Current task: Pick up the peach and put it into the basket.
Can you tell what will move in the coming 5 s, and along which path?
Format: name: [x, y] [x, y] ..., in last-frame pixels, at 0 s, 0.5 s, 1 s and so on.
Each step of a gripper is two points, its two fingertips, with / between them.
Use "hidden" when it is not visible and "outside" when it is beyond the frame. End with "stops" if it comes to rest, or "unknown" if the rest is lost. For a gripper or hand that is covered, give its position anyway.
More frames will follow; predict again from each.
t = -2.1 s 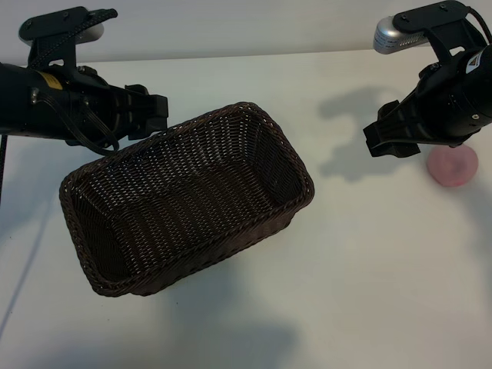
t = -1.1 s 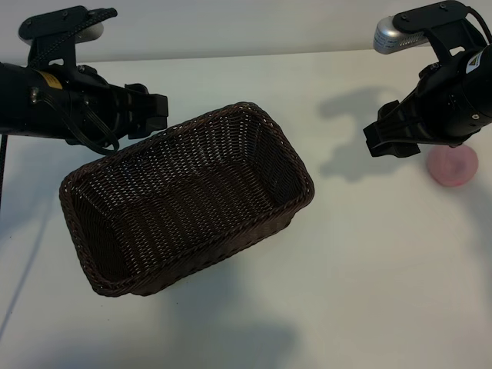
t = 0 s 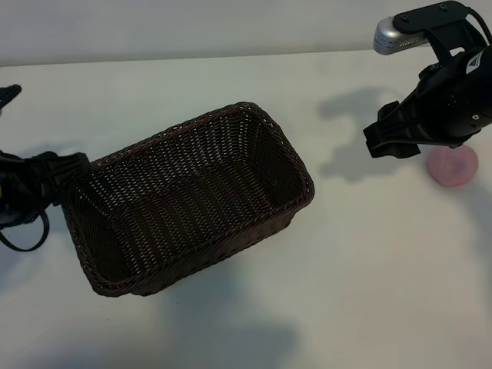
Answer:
dark brown wicker basket: [187, 200] [187, 200] [187, 200] [191, 201] [201, 204] [224, 195] [229, 177] [231, 155] [249, 143] [269, 145] [281, 155]
robot's left gripper: [27, 201]/[68, 184] [52, 224]/[93, 206] [82, 245]/[119, 227] [91, 241]/[116, 228] [98, 230]/[122, 216] [121, 207]/[131, 202] [128, 187]/[138, 182] [119, 149]/[129, 145] [159, 127]/[169, 124] [182, 139]/[191, 136] [194, 149]/[203, 146]

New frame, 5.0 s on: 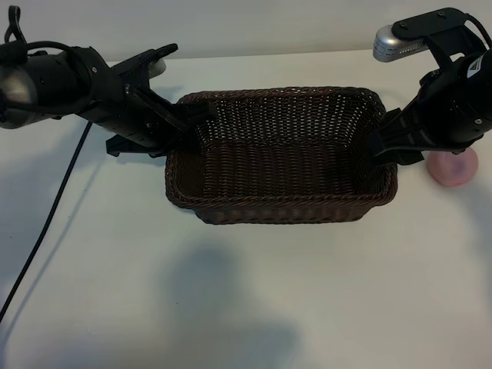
robot's left gripper: [194, 149]/[203, 146] [193, 151]/[205, 147] [176, 144]/[214, 132] [150, 99]/[189, 91] [60, 60]/[107, 61] outside outside outside outside outside outside
robot's right gripper: [396, 148]/[433, 138] [396, 148]/[433, 138] [396, 148]/[433, 138] [396, 149]/[433, 139] [397, 150]/[433, 140] [397, 150]/[433, 141] [397, 151]/[433, 141] [397, 151]/[433, 141] [397, 151]/[433, 141] [400, 151]/[436, 140] [428, 132]/[468, 126]

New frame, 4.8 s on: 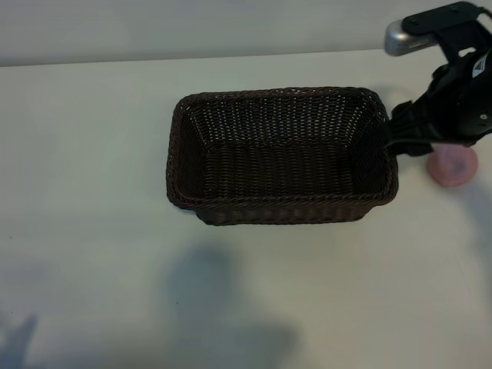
pink peach: [452, 164] [452, 164] [452, 164] [455, 163] [459, 163] [471, 140] [465, 99] [371, 122] [316, 154] [296, 175] [288, 183]
robot's right gripper: [411, 140]/[449, 130] [454, 133]/outside [455, 141]/[490, 141] [454, 155]/[487, 155] [479, 155]/[481, 155] outside outside [372, 92]/[375, 91] [315, 126]/[317, 125] [308, 152]/[311, 151] [295, 159]/[330, 142]

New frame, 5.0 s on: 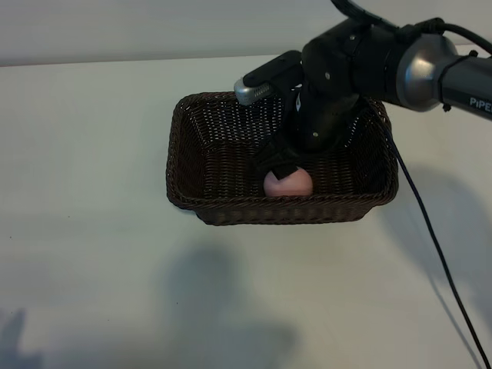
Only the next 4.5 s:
robot's right gripper: [296, 161]/[329, 144] [301, 101]/[338, 87] [432, 57]/[474, 52] outside outside outside outside outside outside outside

